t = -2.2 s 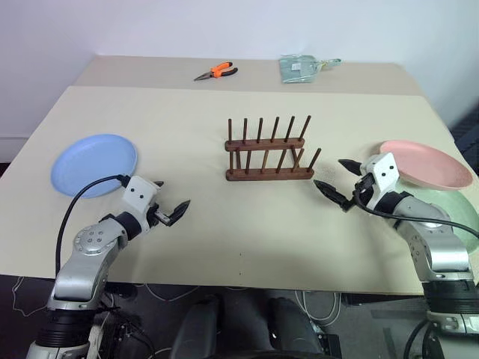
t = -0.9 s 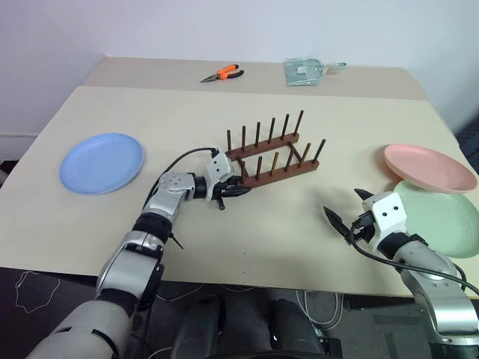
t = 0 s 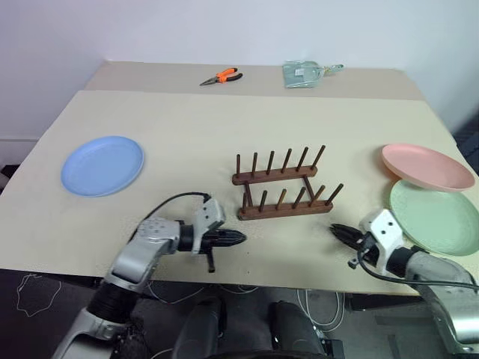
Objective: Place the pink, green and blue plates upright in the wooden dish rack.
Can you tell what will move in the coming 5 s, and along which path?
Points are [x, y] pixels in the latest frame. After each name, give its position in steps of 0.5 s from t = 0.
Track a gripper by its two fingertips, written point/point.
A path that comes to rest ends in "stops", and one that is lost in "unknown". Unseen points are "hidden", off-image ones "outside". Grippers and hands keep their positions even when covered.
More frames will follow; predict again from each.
wooden dish rack: [284, 189] [282, 169] [278, 159] [279, 159] [278, 159] [286, 160] [284, 159] [284, 159] [283, 159] [279, 159] [279, 158]
pink plate: [428, 168] [424, 166] [421, 164] [415, 143] [396, 93] [334, 92] [335, 119] [333, 138] [332, 138] [327, 135] [327, 135]
green plate: [436, 218] [433, 216] [431, 213] [432, 214] [431, 213] [440, 220] [439, 220] [440, 218] [442, 206] [415, 70] [299, 81]
left gripper: [245, 236]/[246, 239] [248, 195]/[250, 198] [244, 191]/[246, 194] [258, 194]/[259, 197] [252, 188]/[254, 191] [250, 188]/[251, 191] [250, 191]/[251, 193] [252, 194]/[253, 196] [257, 201]/[258, 203] [251, 200]/[252, 203] [239, 199]/[241, 201]
right gripper: [329, 228]/[332, 224] [318, 202]/[327, 194] [360, 183]/[370, 171] [399, 152]/[400, 144] [364, 126]/[373, 121] [330, 102]/[337, 101] [344, 130]/[356, 126] [374, 171]/[394, 161] [397, 212]/[400, 205] [391, 73]/[399, 71] [309, 57]/[317, 57]

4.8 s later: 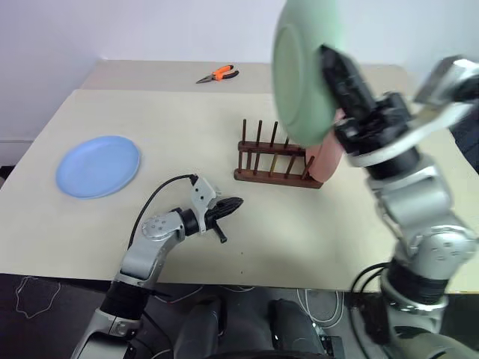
wooden dish rack: [279, 159] [278, 158] [284, 159] [284, 159] [283, 158] [282, 158] [289, 158] [289, 158] [286, 157] [283, 157] [281, 157]
pink plate: [327, 135] [326, 134] [332, 131] [331, 131] [331, 131] [331, 132] [341, 134] [340, 133] [336, 132] [335, 131] [332, 131]
green plate: [308, 67] [286, 101] [290, 108] [295, 107] [296, 119] [295, 132] [303, 130] [302, 130] [299, 130] [298, 129] [295, 129]
blue plate: [98, 168] [96, 168] [96, 168] [95, 168] [94, 168] [92, 168] [99, 162] [112, 158] [178, 109] [233, 73] [242, 71]
left gripper: [242, 198]/[244, 200] [234, 200]/[235, 202] [235, 202]/[237, 204] [236, 203]/[238, 206] [210, 188]/[220, 191] [142, 144]/[175, 147] [77, 180]/[84, 185] [82, 179]/[88, 183] [138, 121]/[142, 125] [188, 62]/[190, 67] [53, 73]/[76, 60]
right gripper: [320, 46]/[329, 47] [291, 73]/[297, 73] [292, 78]/[297, 78] [298, 76]/[304, 77] [283, 87]/[296, 74] [245, 109]/[278, 66] [216, 174]/[231, 130] [220, 178]/[235, 135] [223, 151]/[229, 126] [223, 127]/[222, 120] [229, 116]/[230, 111]

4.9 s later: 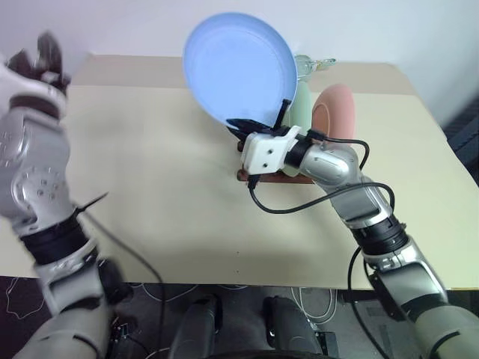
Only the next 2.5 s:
blue plate: [240, 71] [249, 70] [251, 92] [257, 117] [255, 127] [261, 129]
left gripper: [24, 49]/[48, 31] [168, 167]/[189, 174] [186, 169]/[205, 179] [188, 171]/[208, 181] [189, 171]/[210, 182] [173, 170]/[195, 180]
right gripper: [227, 126]/[226, 120] [240, 75]/[247, 75] [245, 82]/[251, 82] [250, 96]/[256, 96] [229, 84]/[263, 72] [376, 96]/[419, 82]

